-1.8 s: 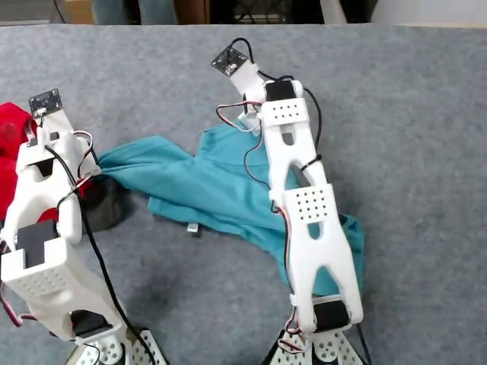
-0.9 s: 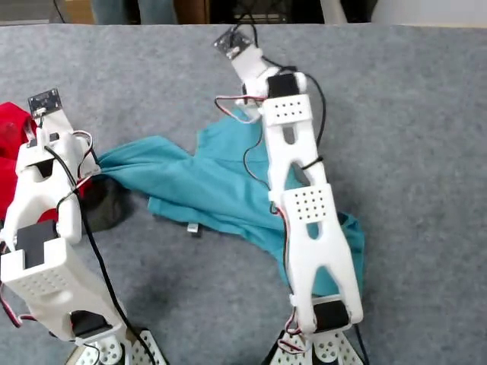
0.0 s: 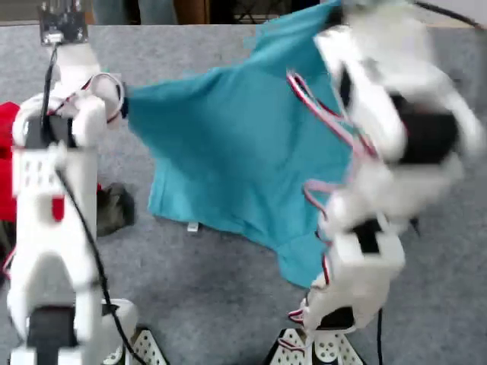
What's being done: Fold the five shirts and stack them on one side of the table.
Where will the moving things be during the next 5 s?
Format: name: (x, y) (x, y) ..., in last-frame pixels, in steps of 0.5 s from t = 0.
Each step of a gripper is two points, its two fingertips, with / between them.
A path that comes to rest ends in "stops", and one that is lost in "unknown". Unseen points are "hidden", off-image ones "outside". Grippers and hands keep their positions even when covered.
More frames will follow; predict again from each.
teal printed T-shirt: (268, 148) (308, 181) (319, 195) (310, 183) (301, 161) (294, 148) (299, 172) (299, 182) (297, 186) (291, 189) (285, 192)
left gripper: (120, 97)/(128, 97) (92, 109)/(107, 110) (57, 123)/(79, 124) (77, 119)/(96, 120) (136, 102)/(148, 103) (185, 103)/(192, 104) (199, 171)/(206, 173) (194, 198)/(200, 200) (185, 205)/(191, 207) (179, 211)/(186, 213) (164, 214)/(183, 217)
right gripper: (334, 14)/(344, 10) (443, 79)/(446, 76) (485, 94)/(485, 94) (467, 78)/(469, 77) (434, 61)/(439, 61) (406, 59)/(414, 58) (403, 115)/(410, 113) (405, 170)/(410, 167) (401, 223)/(406, 220) (398, 241)/(404, 238) (393, 252)/(400, 247)

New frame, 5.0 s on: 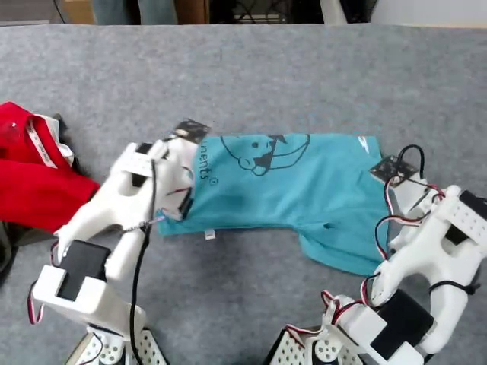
left gripper: (164, 214)/(183, 217) (146, 200)/(168, 203) (135, 196)/(154, 195) (135, 196)/(154, 195) (135, 196)/(154, 195) (135, 196)/(154, 195) (143, 177)/(160, 177) (151, 157)/(166, 158) (153, 151)/(168, 152) (149, 137)/(165, 137) (156, 159)/(172, 160)
right gripper: (393, 252)/(400, 247) (362, 224)/(376, 215) (330, 229)/(344, 220) (330, 258)/(342, 249) (339, 262)/(351, 254) (349, 265)/(360, 258) (359, 220)/(370, 213) (368, 176)/(379, 169) (377, 167)/(387, 160) (382, 143)/(392, 137) (369, 153)/(379, 147)

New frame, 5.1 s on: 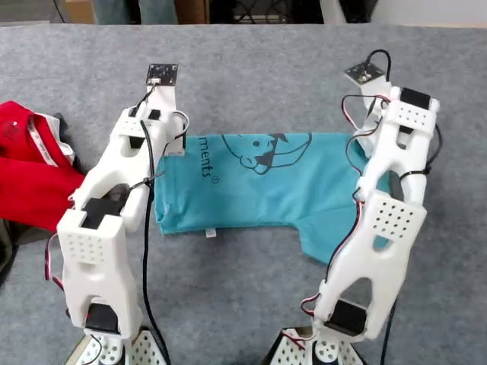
teal printed T-shirt: (283, 191) (283, 191) (283, 191) (283, 191) (283, 191) (283, 189) (275, 182) (271, 178) stops
left gripper: (157, 165)/(174, 167) (143, 178)/(159, 178) (129, 192)/(145, 188) (129, 192)/(145, 188) (129, 192)/(145, 188) (129, 192)/(145, 188) (129, 192)/(145, 188) (129, 192)/(145, 188) (129, 192)/(145, 188) (132, 188)/(156, 180) (142, 184)/(173, 172)
right gripper: (366, 157)/(376, 151) (371, 186)/(380, 177) (375, 214)/(385, 202) (353, 262)/(361, 247) (347, 273)/(352, 263) (351, 260)/(354, 255) (361, 217)/(363, 211) (349, 163)/(351, 157) (348, 147)/(352, 138) (378, 152)/(388, 141) (414, 172)/(427, 165)

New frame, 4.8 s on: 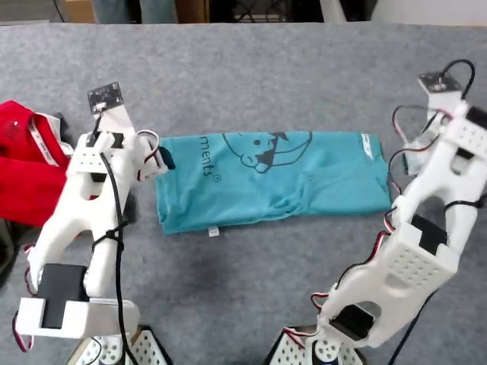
teal printed T-shirt: (271, 179) (271, 178) (272, 178) (277, 176) (305, 173) (320, 172) (330, 172) stops
left gripper: (137, 183)/(174, 168) (150, 185)/(171, 178) (163, 187)/(169, 187) (179, 168)/(185, 168) (261, 165)/(267, 167) (306, 174)/(312, 176) (339, 184)/(345, 186) (289, 157)/(302, 158) (208, 124)/(226, 125) (169, 153)/(185, 153) (169, 151)/(184, 151)
right gripper: (409, 174)/(422, 166) (421, 169)/(435, 164) (433, 164)/(447, 163) (462, 172)/(476, 171) outside outside outside outside (406, 143)/(424, 139) (320, 154)/(338, 148) (333, 164)/(343, 161)

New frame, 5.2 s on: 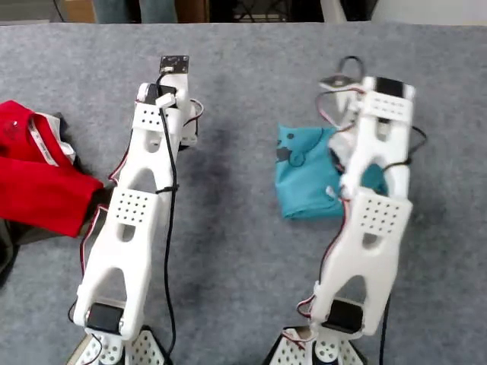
left gripper: (169, 150)/(184, 151) (169, 150)/(184, 151) (193, 152)/(208, 154) (237, 157)/(252, 159) (267, 154)/(282, 157) (279, 156)/(293, 160) (267, 162)/(281, 165) (244, 130)/(261, 137) (201, 149)/(216, 156) (177, 194)/(191, 199) (169, 218)/(184, 223)
right gripper: (338, 169)/(345, 167) (408, 190)/(417, 189) (391, 185)/(403, 183) (403, 193)/(414, 192) (415, 199)/(426, 198) (391, 216)/(403, 215) (397, 205)/(409, 205) (380, 211)/(397, 214) (362, 195)/(386, 204) (355, 197)/(375, 205) (359, 190)/(368, 194)

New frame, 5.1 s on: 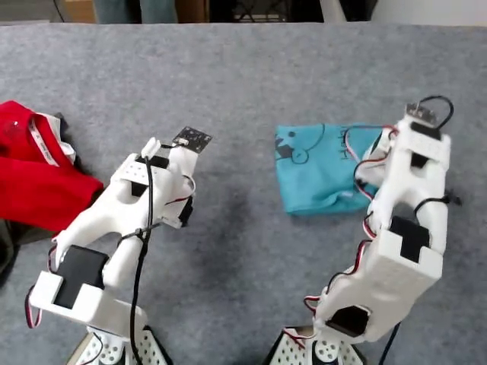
teal printed T-shirt: (337, 169) (366, 164) (395, 159) (413, 156) stops
left gripper: (168, 222)/(183, 227) (168, 222)/(183, 226) (168, 221)/(183, 226) (140, 225)/(156, 227) (70, 235)/(88, 231) outside outside outside (0, 213)/(6, 204) (5, 214)/(12, 205) (14, 215)/(22, 207)
right gripper: (360, 188)/(367, 191) (394, 178)/(401, 181) (428, 168)/(435, 170) (455, 161)/(462, 163) (471, 158)/(480, 161) outside outside outside (432, 146)/(445, 151) (418, 145)/(431, 150) (394, 143)/(409, 148)

